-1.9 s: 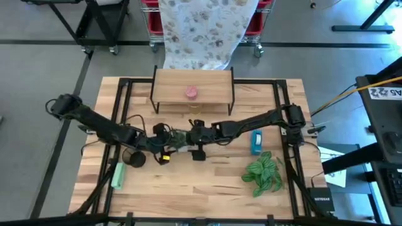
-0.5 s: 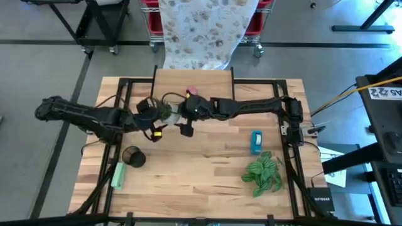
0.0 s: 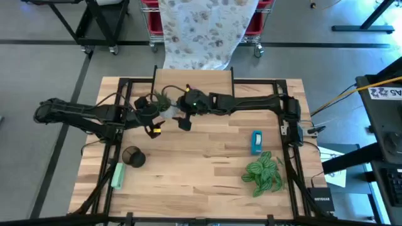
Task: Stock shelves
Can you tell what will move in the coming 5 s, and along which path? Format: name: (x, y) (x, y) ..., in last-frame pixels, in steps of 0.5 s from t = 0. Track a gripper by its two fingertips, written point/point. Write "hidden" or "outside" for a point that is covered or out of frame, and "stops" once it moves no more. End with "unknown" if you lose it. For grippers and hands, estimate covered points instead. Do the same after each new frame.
spiky succulent in white pot: (166, 107) (167, 102) (167, 98) (166, 96) (167, 97) (168, 96) (168, 94) (167, 92) (166, 89) stops
left gripper: (165, 104)/(166, 120) (162, 101)/(166, 116) (161, 99)/(165, 113) (160, 98)/(164, 112) (161, 99)/(165, 113) (161, 98)/(166, 112) (161, 96)/(165, 110) (160, 94)/(164, 108) (159, 91)/(164, 104) (158, 89)/(163, 102) (157, 88)/(163, 100)
right gripper: (170, 104)/(170, 118) (170, 101)/(169, 114) (169, 98)/(169, 110) (169, 97)/(169, 109) (170, 98)/(169, 110) (170, 96)/(169, 109) (169, 95)/(169, 107) (169, 93)/(168, 105) (168, 90)/(167, 102) stops

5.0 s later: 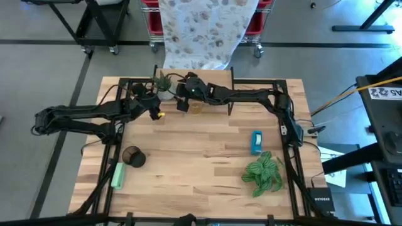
left gripper: (157, 88)/(163, 100) (155, 80)/(161, 97) (154, 79)/(160, 97) (151, 81)/(158, 96) (146, 87)/(156, 97) (145, 87)/(155, 99) (144, 88)/(154, 99) (144, 89)/(154, 100) stops
right gripper: (169, 87)/(168, 99) (170, 85)/(168, 97) (168, 88)/(167, 100) (171, 91)/(165, 105) (172, 94)/(163, 111) (174, 83)/(165, 95) (179, 84)/(170, 93) (187, 84)/(179, 92) (212, 78)/(196, 94) (215, 76)/(198, 94) (220, 81)/(201, 99)

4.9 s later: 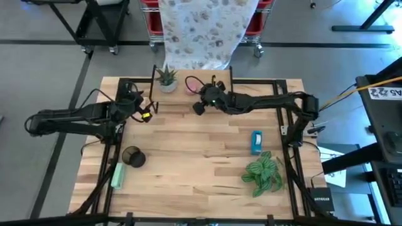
leafy green plant in white pot: (263, 173) (263, 173) (263, 173) (263, 173) (263, 173) (262, 171) (256, 165) (243, 158) (238, 156) stops
left gripper: (144, 91)/(154, 102) (147, 95)/(156, 106) (153, 101)/(160, 113) (167, 110)/(171, 125) (188, 134)/(187, 149) (194, 143)/(191, 158) (195, 145)/(191, 160) (196, 147)/(193, 161) (206, 147)/(202, 160) (216, 146)/(212, 159) (224, 149)/(219, 162)
right gripper: (214, 75)/(196, 93) (237, 112)/(217, 132) (237, 183)/(225, 209) (264, 195)/(249, 204) (275, 189)/(262, 196) (273, 177)/(261, 185) (265, 165)/(254, 174) (253, 158)/(241, 171) (248, 156)/(236, 169) (245, 156)/(233, 169) (245, 157)/(232, 170)

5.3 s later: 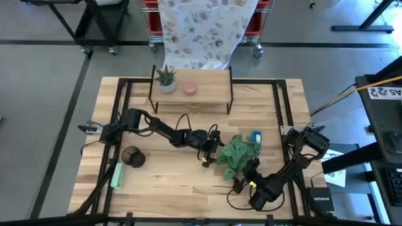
leafy green plant in white pot: (238, 156) (241, 158) (241, 159) (241, 160) (237, 162) (230, 166) (225, 168) stops
left gripper: (228, 148)/(221, 161) (232, 149)/(222, 161) (229, 158)/(221, 169) (231, 155)/(224, 168) (230, 155)/(222, 168) (228, 159)/(219, 171) (227, 160)/(215, 173) stops
right gripper: (245, 158)/(232, 170) (245, 159)/(232, 171) (249, 161)/(235, 173) (250, 157)/(236, 169) (244, 156)/(231, 170) (237, 159)/(225, 174) (234, 161)/(222, 176) (231, 161)/(221, 176) (233, 162)/(223, 177) stops

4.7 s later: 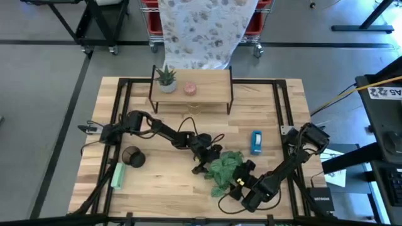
leafy green plant in white pot: (225, 170) (225, 171) (226, 171) (226, 172) (226, 172) (227, 172) (227, 159) (225, 127) (224, 96) (223, 90) (223, 89)
left gripper: (225, 161)/(212, 174) (224, 161)/(213, 173) (224, 162)/(214, 173) (225, 164)/(214, 174) (225, 165)/(214, 175) (225, 166)/(215, 176) (222, 154)/(216, 164) (217, 123)/(216, 135) (213, 93)/(217, 106) (211, 86)/(216, 99) (211, 86)/(216, 99)
right gripper: (236, 163)/(225, 178) (236, 163)/(224, 178) (235, 162)/(224, 176) (234, 161)/(223, 175) (233, 160)/(223, 173) (233, 160)/(223, 172) (233, 159)/(224, 170) (232, 159)/(224, 170) stops

